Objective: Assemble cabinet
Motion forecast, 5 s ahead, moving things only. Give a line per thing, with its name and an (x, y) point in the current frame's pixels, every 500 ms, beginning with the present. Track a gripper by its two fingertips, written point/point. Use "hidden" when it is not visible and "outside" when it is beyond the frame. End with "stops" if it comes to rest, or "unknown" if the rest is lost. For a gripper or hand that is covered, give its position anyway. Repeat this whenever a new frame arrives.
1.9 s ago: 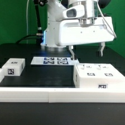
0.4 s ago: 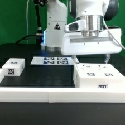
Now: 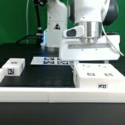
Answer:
white cabinet body with doors: (97, 76) (97, 76) (97, 76) (96, 75) (96, 75) (98, 68) (98, 68) (98, 66) (99, 65) (100, 64) (99, 64)
gripper: (77, 73)/(101, 72) (79, 77)/(102, 76) (81, 77)/(99, 76) (89, 76)/(91, 76) (90, 76)/(90, 76) (93, 60)/(93, 60) (93, 58)/(93, 58) (94, 50)/(94, 50) (95, 49)/(95, 49) (97, 43)/(97, 43) (96, 44)/(96, 44)

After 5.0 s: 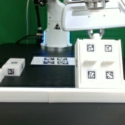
white cabinet body with doors: (99, 64) (102, 69) stops
white cabinet top block: (14, 67) (14, 67) (14, 67) (14, 67) (14, 67) (14, 67) (14, 67) (14, 67) (14, 67) (14, 67) (16, 65)
gripper: (96, 44)/(96, 44) (97, 40)/(98, 40) (95, 41)/(100, 40) (86, 42)/(109, 40) (74, 45)/(99, 44) (71, 47)/(95, 46) (49, 49)/(73, 49) (16, 52)/(40, 52) (3, 56)/(26, 56) (2, 62)/(25, 61) (2, 66)/(25, 66)

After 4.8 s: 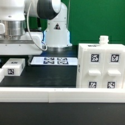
white cabinet top block: (14, 67) (18, 62) (22, 57) (38, 43) (63, 27) (81, 24) (87, 26) (100, 31) (104, 31) (105, 32) (102, 34)
gripper: (2, 65)/(24, 65) (6, 66)/(22, 66) (6, 66)/(22, 66) (25, 45)/(42, 44) (61, 25)/(79, 25) (73, 24)/(93, 24) (79, 25)/(99, 25) (88, 30)/(109, 29) (91, 31)/(113, 31) (92, 32)/(114, 31) (93, 32)/(115, 31)

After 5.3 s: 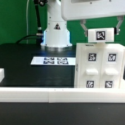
white cabinet body with doors: (99, 68) (99, 67) (99, 67) (99, 67) (100, 68) (101, 68) (102, 68) (102, 67) (101, 68) stops
white cabinet top block: (101, 35) (101, 37) (101, 37) (100, 37) (101, 37) (103, 37) (104, 37) (105, 37) (103, 38) stops
gripper: (91, 36)/(113, 34) (91, 38)/(113, 36) (91, 38)/(113, 36) (91, 38)/(113, 37) (93, 37)/(113, 37) (99, 38)/(114, 38) (104, 38)/(113, 39) (109, 38)/(110, 39) (112, 37)/(110, 39) (113, 29)/(112, 29) (109, 27)/(123, 28)

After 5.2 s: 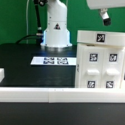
white cabinet top block: (102, 38) (102, 38) (102, 38) (102, 38) (102, 38) (103, 38) (103, 39) (104, 39) (105, 39) (105, 39) (103, 39)
gripper: (109, 26)/outside (104, 27)/outside (99, 28)/outside (99, 29)/outside (101, 32)/(118, 27) (98, 40)/(111, 35) (98, 39)/(108, 35) (96, 39)/(110, 35) (93, 39)/(113, 37) (93, 39)/(115, 37) (94, 38)/(116, 37)

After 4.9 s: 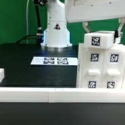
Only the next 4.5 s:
white cabinet top block: (102, 39) (104, 39) (105, 39) (105, 39) (102, 41) stops
gripper: (94, 38)/(115, 37) (98, 38)/(115, 37) (102, 39)/(110, 38) (110, 38)/(107, 38) (112, 38)/(106, 38) (116, 31)/(111, 28) (111, 30)/(117, 29) (104, 30)/outside (97, 29)/outside (94, 30)/outside

